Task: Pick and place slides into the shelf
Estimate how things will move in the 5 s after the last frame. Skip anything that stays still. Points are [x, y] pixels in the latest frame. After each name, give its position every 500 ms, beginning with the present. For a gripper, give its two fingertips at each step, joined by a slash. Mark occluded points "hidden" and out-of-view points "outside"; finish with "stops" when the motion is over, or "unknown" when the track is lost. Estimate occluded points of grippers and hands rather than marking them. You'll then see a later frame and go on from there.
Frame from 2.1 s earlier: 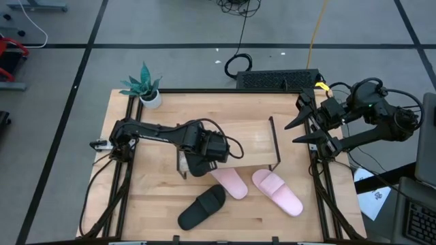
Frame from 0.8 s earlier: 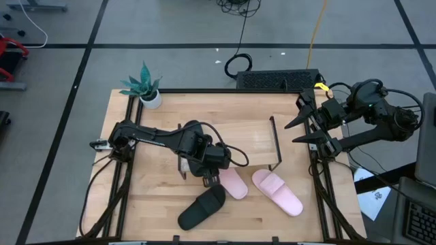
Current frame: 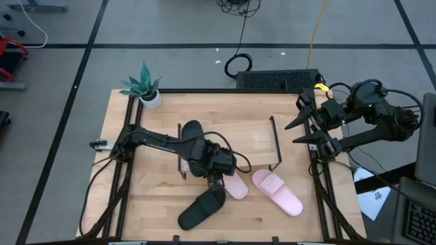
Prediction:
robot's left gripper: [213, 162]/[217, 174] [206, 162]/[210, 173] [206, 163]/[212, 174] [189, 194]/[194, 206] [202, 219]/[210, 230] [191, 202]/[198, 213] [195, 202]/[199, 213] [203, 198]/[205, 210] [202, 198]/[202, 209] [205, 196]/[203, 208] [210, 194]/[208, 205]
robot's right gripper: [293, 141]/[286, 129] [292, 141]/[286, 130] [292, 141]/[286, 130] [290, 140]/[283, 128] [286, 142]/[280, 131] [286, 142]/[280, 131] [286, 142]/[280, 131] [281, 143]/[275, 132] [277, 144]/[272, 133] stops

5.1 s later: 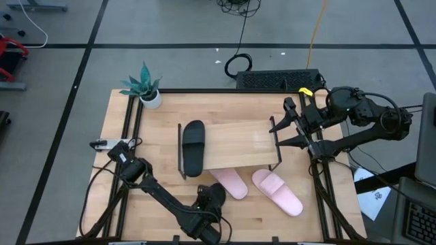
black slide sandal: [205, 208] [206, 213] [215, 202] [234, 167] [231, 146] [225, 148] [224, 148] [223, 142] [219, 131] [216, 125] [214, 126]
robot's left gripper: [210, 194]/[209, 204] [208, 205]/[208, 205] [210, 211]/[210, 211] [231, 143]/[231, 143] [219, 132]/[219, 132] [221, 134]/[221, 134] [221, 133]/[221, 133] [221, 127]/[221, 127] [219, 119]/[219, 119] [212, 107]/[212, 107] [214, 111]/[214, 111]
robot's right gripper: [276, 144]/[270, 133] [276, 144]/[270, 133] [276, 144]/[270, 133] [277, 143]/[271, 132] [277, 143]/[271, 132] [273, 137]/[269, 126] [273, 137]/[269, 126] [268, 113]/[269, 102] [265, 113]/[267, 103] [253, 123]/[254, 112] [248, 118]/[247, 109]

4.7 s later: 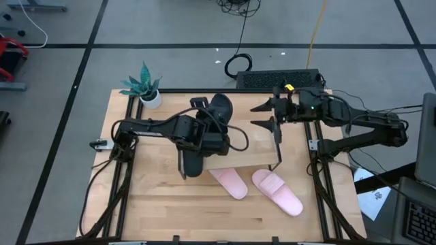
black slide sandal: [215, 125] [214, 127] [216, 127] [216, 127] [215, 127] [215, 128] [215, 127] [217, 124] [220, 119] [224, 114] [223, 119]
robot's left gripper: [213, 110]/[213, 110] [215, 114]/[215, 114] [217, 114]/[217, 114] [217, 115]/[217, 115] [217, 115]/[217, 115] [218, 116]/[218, 116] [219, 116]/[219, 117] [217, 109]/[217, 113] [215, 105]/[215, 109] [214, 107]/[215, 110] [207, 96]/[207, 99]
robot's right gripper: [251, 121]/[251, 111] [246, 111]/[245, 103] [238, 107]/[236, 103] [237, 107]/[235, 103] [233, 107]/[232, 103] [230, 106]/[230, 105] [231, 104]/[230, 103] [232, 99]/[232, 98] [235, 94]/[235, 93] [239, 88]/[239, 88] [243, 92]/[243, 91]

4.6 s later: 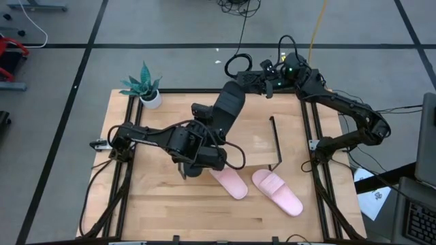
black slide sandal: [224, 113] [223, 121] [221, 129] [220, 137] [218, 140] [217, 144] stops
robot's left gripper: [212, 105]/[212, 108] [202, 91]/[203, 93] [183, 77]/[186, 81] stops
robot's right gripper: [240, 88]/[240, 87] [243, 93]/[242, 93] [228, 99]/[228, 98] [223, 108]/[223, 108] [221, 112]/[221, 112] [219, 116]/[219, 116] [220, 116]/[220, 116] [221, 117]/[221, 117] [220, 120]/[220, 120] stops

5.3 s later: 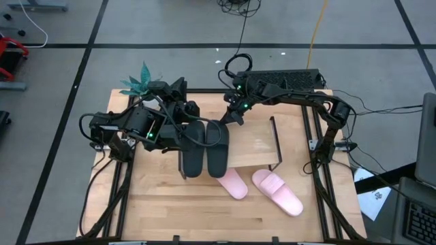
robot's left gripper: [182, 76]/[185, 80] [182, 76]/[185, 80] [182, 76]/[185, 80] [182, 76]/[185, 80] [184, 78]/[187, 82] [191, 87]/[193, 91] [195, 99]/[198, 103] [195, 99]/[197, 104] [195, 97]/[197, 102] [193, 95]/[194, 99] [179, 83]/[182, 87]
robot's right gripper: [219, 123]/[219, 122] [219, 123]/[219, 122] [219, 123]/[219, 121] [218, 119]/[218, 115] [221, 113]/[220, 109] [270, 140]/[262, 135] [309, 177]/[306, 168] [308, 204]/[305, 196] [294, 195]/[293, 187] [291, 189]/[292, 182] [288, 185]/[290, 178]

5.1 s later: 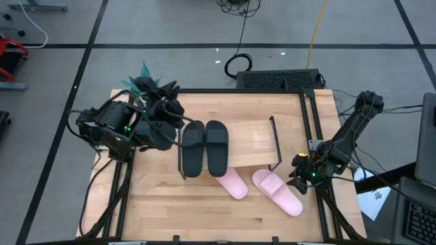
pink slide sandal: [277, 192] [277, 192] [277, 192] [277, 190] [277, 190] [279, 191] [284, 202] [285, 202] [277, 175] [268, 148] [257, 133]
robot's right gripper: [287, 184]/[290, 177] [285, 186]/[287, 179] [282, 185]/[285, 177] [279, 183]/[282, 176] [278, 182]/[281, 175] [279, 178]/[280, 178] [284, 193]/[284, 193] [282, 194]/[282, 194] [290, 148]/[290, 148] [280, 126]/[280, 126] [268, 126]/[268, 126]

